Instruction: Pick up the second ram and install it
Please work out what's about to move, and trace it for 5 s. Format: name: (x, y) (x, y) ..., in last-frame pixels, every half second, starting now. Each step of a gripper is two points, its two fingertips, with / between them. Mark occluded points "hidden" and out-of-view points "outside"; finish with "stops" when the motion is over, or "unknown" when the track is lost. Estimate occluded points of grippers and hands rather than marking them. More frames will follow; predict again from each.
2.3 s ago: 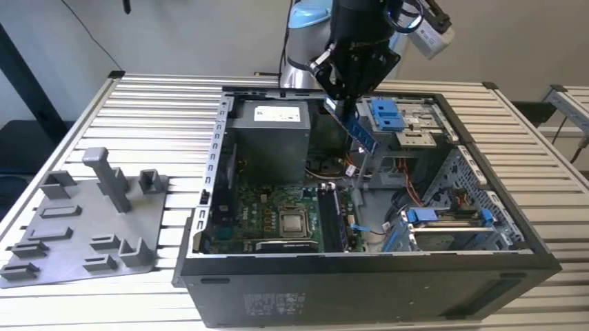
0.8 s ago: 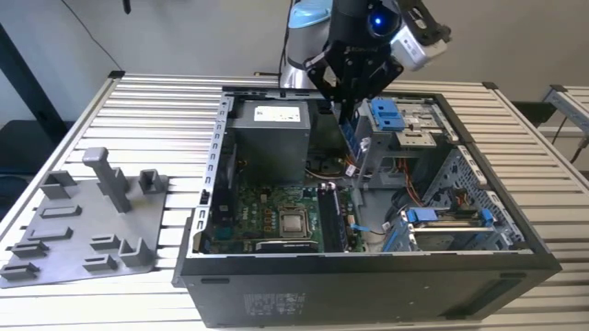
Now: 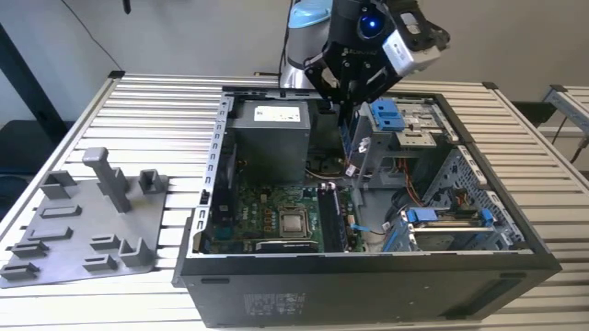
blue RAM stick: (345, 131) (345, 132) (345, 133) (347, 138) (346, 143) (345, 148) (344, 154) (344, 160) (344, 165) (343, 170) (341, 176)
gripper: (350, 104)/(347, 104) (350, 105)/(347, 105) (351, 105)/(348, 105) (354, 108)/(351, 108) (353, 112)/(350, 112) (352, 117)/(349, 117) (351, 121)/(349, 121) (352, 126)/(349, 126) (352, 131)/(349, 131) (353, 142)/(350, 142) (353, 150)/(350, 150)

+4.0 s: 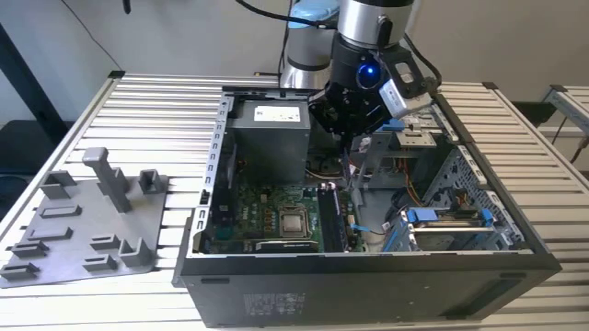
blue RAM stick: (344, 165) (343, 170) (341, 176) (339, 182) (338, 187) (336, 190) (336, 190) (335, 190) (334, 192) (333, 195) (332, 198)
gripper: (352, 131)/(349, 131) (353, 142)/(350, 142) (353, 150)/(350, 150) (350, 154)/(347, 154) (346, 158)/(344, 158) (346, 158)/(343, 158) (345, 159)/(342, 159) (344, 159)/(342, 159) (344, 162)/(341, 162) (342, 164)/(340, 164) (341, 167)/(338, 167)

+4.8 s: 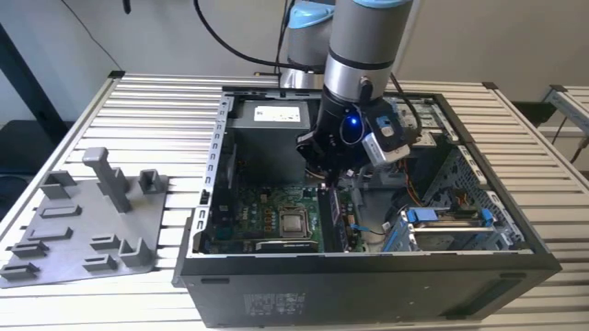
blue RAM stick: (332, 197) (331, 200) (330, 204) (328, 207) (328, 211) (328, 213) (328, 216) (328, 218) stops
gripper: (341, 166)/(338, 166) (340, 169)/(337, 169) (339, 172)/(336, 172) (338, 176)/(335, 176) (337, 181)/(335, 181) (337, 184)/(334, 184) (337, 186)/(335, 186) stops

